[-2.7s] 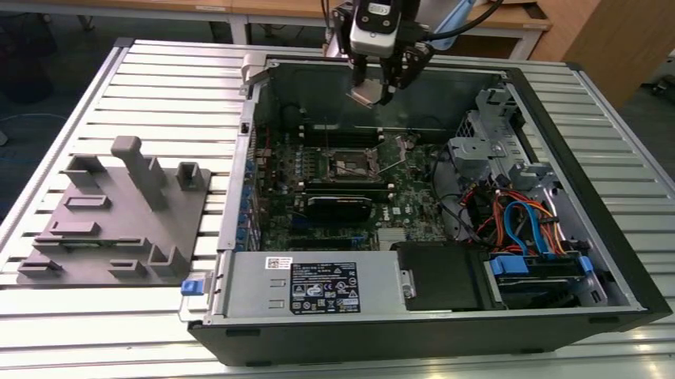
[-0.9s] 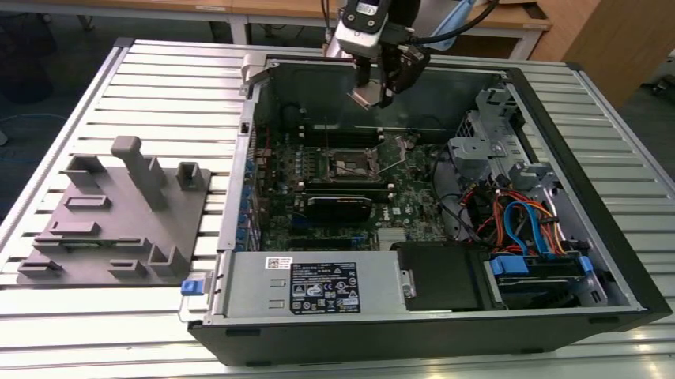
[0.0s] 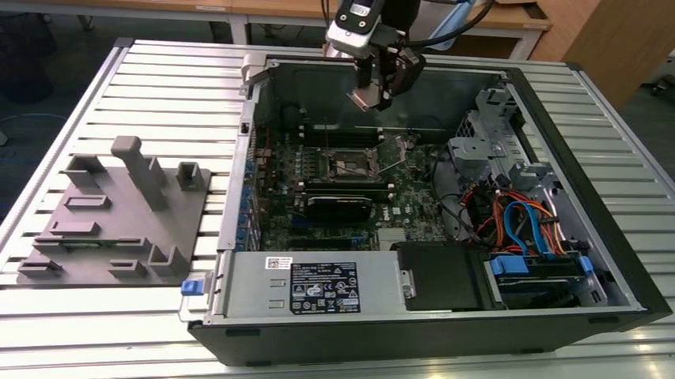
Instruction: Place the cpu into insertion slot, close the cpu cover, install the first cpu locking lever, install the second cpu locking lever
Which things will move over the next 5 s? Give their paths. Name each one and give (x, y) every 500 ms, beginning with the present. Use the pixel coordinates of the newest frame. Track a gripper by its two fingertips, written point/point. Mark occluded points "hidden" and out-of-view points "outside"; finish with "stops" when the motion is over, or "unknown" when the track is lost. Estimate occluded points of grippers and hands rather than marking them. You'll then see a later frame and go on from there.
silver cpu chip: (367, 96) (366, 97) (365, 98) (364, 100) (363, 101) (361, 104) (360, 106) stops
gripper: (380, 117)/(362, 99) (376, 120)/(360, 101) (376, 121)/(361, 102) (375, 122)/(362, 102) (374, 124)/(362, 104) (370, 127)/(360, 107) stops

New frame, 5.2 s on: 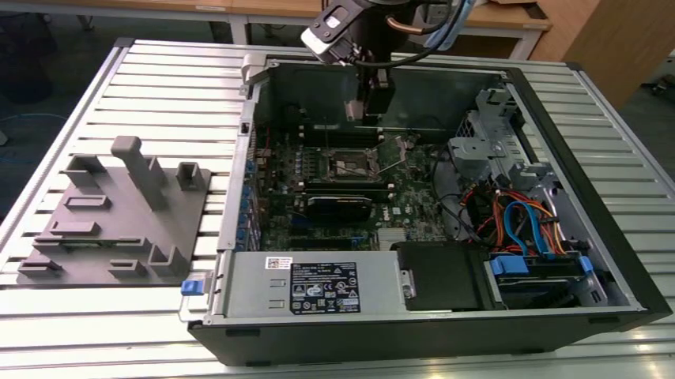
silver cpu chip: (359, 109) (358, 113) (358, 115) (357, 118) (357, 123) (356, 127) (356, 131) (356, 134) (356, 137) (355, 139) (354, 142)
gripper: (366, 133)/(362, 112) (366, 136)/(362, 115) (365, 139)/(361, 118) (365, 141)/(361, 120) (364, 144)/(360, 124) (364, 148)/(360, 128) (363, 152)/(360, 132) (363, 155)/(359, 135) (363, 158)/(360, 138) (362, 160)/(359, 140) (361, 163)/(357, 143)

